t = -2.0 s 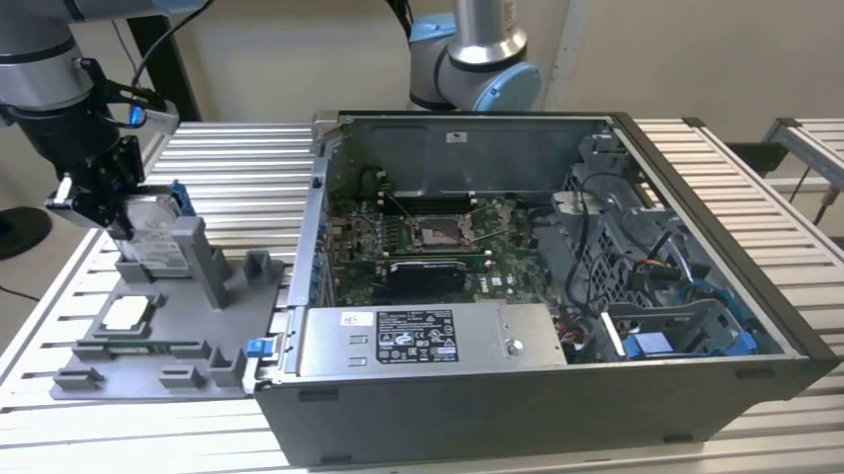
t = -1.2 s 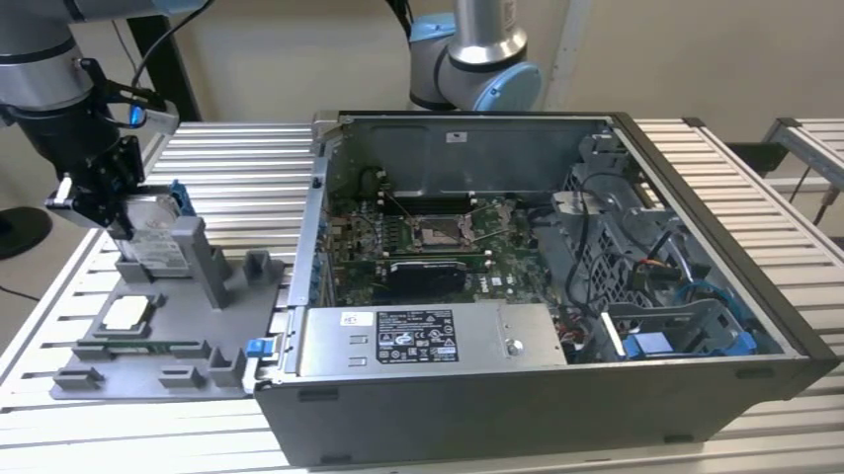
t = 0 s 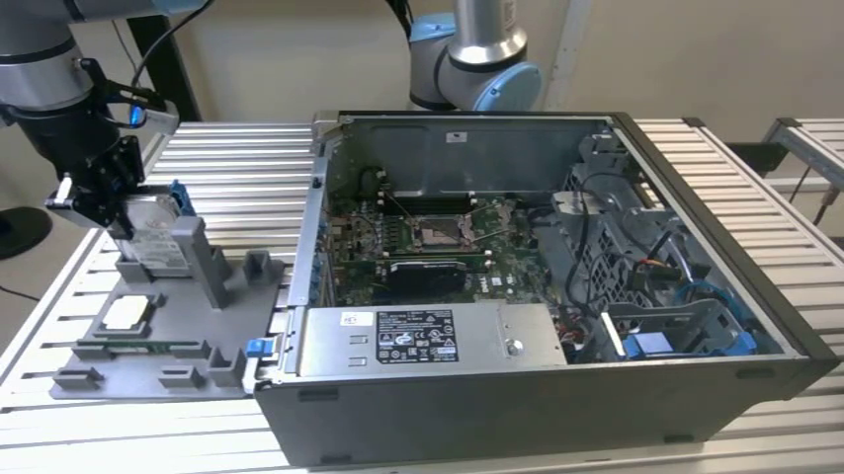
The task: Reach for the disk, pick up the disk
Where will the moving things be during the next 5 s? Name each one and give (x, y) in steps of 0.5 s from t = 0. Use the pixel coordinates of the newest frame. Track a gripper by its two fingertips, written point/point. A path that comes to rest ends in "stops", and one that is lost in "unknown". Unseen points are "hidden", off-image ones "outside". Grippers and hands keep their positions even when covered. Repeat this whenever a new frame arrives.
hard disk in blue caddy: (154, 233) (154, 233) (154, 233) (154, 233) (154, 231) (153, 228) (151, 224) (149, 220) (148, 216) (147, 212) (145, 208)
black robot gripper: (127, 240)/(132, 225) (127, 240)/(132, 225) (127, 240)/(132, 225) (127, 240)/(132, 225) (126, 238)/(131, 223) (125, 235)/(130, 220) (122, 231)/(128, 216) (120, 227)/(125, 212) (117, 222)/(123, 208) (114, 218)/(120, 204) (111, 214)/(118, 200)

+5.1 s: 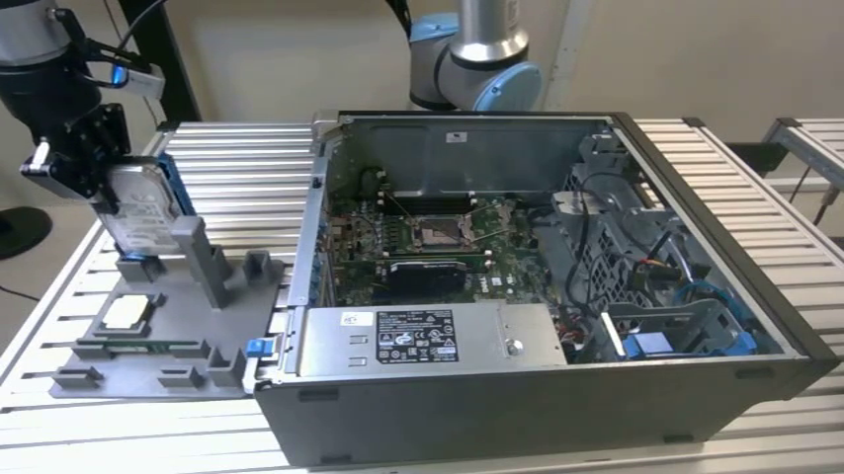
hard disk in blue caddy: (145, 207) (144, 204) (143, 202) (141, 199) (140, 196) (139, 193) (139, 191) (138, 188) stops
black robot gripper: (111, 213)/(117, 199) (109, 211)/(116, 196) (107, 208)/(114, 194) (105, 205)/(112, 191) (104, 203)/(110, 188) (102, 200)/(108, 185) (100, 198)/(107, 183) (99, 195)/(105, 180) (97, 192)/(104, 177) stops

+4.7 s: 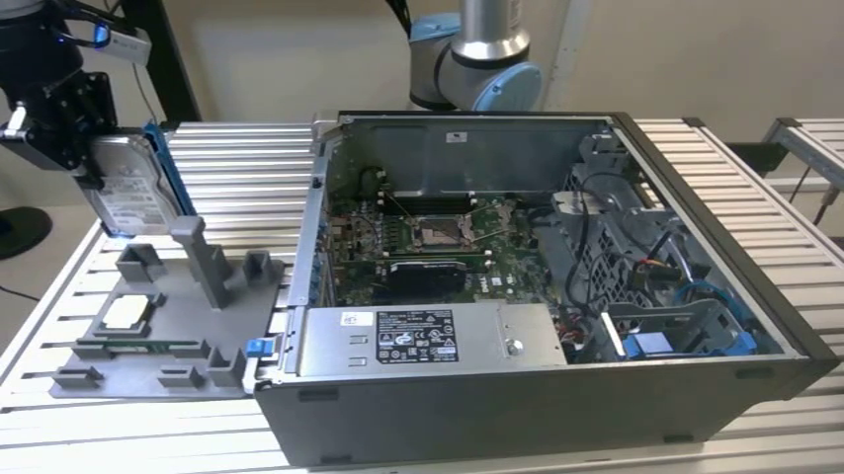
hard disk in blue caddy: (136, 183) (135, 181) (134, 179) (133, 176) (132, 172) (130, 168) (128, 164) (124, 155) (119, 144) (113, 133) (108, 123)
black robot gripper: (95, 190)/(103, 175) (95, 188)/(102, 173) (93, 185)/(101, 171) (91, 183)/(99, 169) (88, 178)/(96, 164) (85, 174)/(93, 160) (82, 169)/(90, 156) (76, 160)/(84, 146) (69, 148)/(78, 135) (62, 137)/(71, 124) (56, 127)/(65, 114)

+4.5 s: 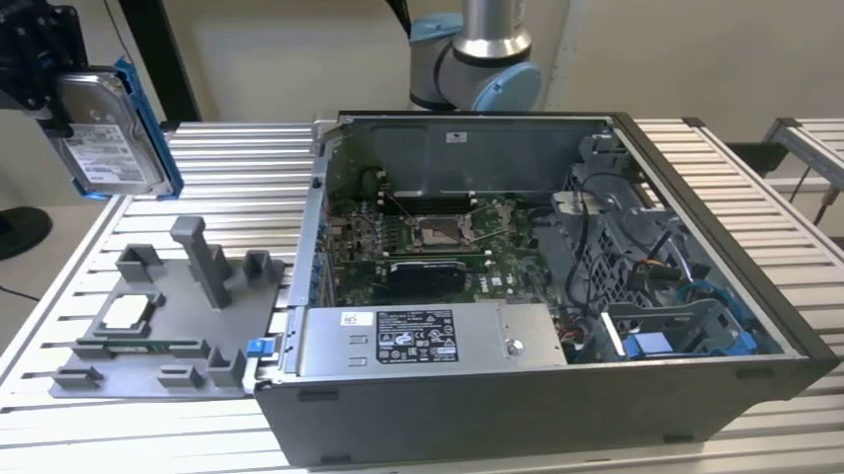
hard disk in blue caddy: (113, 133) (108, 123) (104, 112) (99, 102) (93, 92) (88, 81) (83, 71) (92, 68) (104, 68) (117, 68) (130, 67)
black robot gripper: (62, 137)/(71, 124) (56, 127)/(65, 114) (50, 117)/(59, 105) (43, 107)/(53, 95) (37, 97)/(47, 85) (30, 86)/(41, 75) (24, 75)/(34, 64) (34, 72)/(45, 62) (49, 72)/(59, 62) (64, 72)/(73, 62) (79, 72)/(88, 62)

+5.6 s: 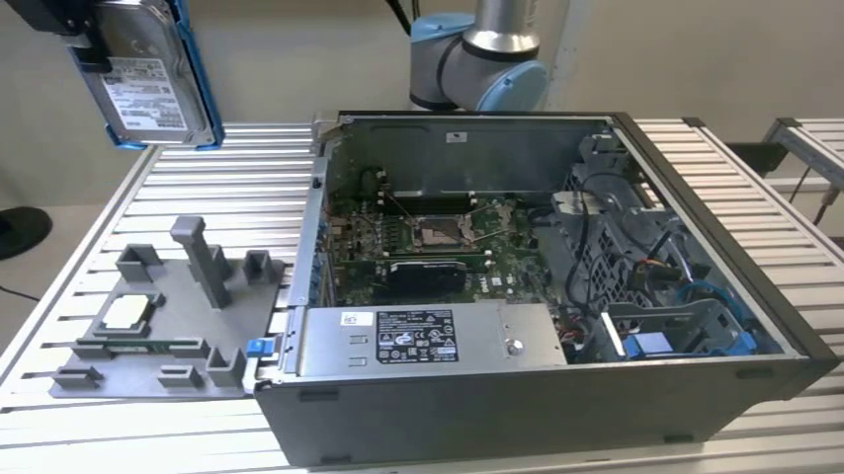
hard disk in blue caddy: (146, 67) (164, 67) (179, 67) (193, 67) (204, 67) (215, 68) (227, 68) (238, 68) (249, 68) (259, 68) (270, 68)
black robot gripper: (99, 72)/(108, 62) (118, 72)/(126, 62) (134, 72)/(142, 62) (149, 72)/(157, 62) (162, 72)/(169, 62) (174, 72)/(181, 61) (187, 72)/(194, 61) (199, 71)/(206, 61) (212, 71)/(218, 61) (224, 71)/(229, 61) (235, 71)/(241, 61)

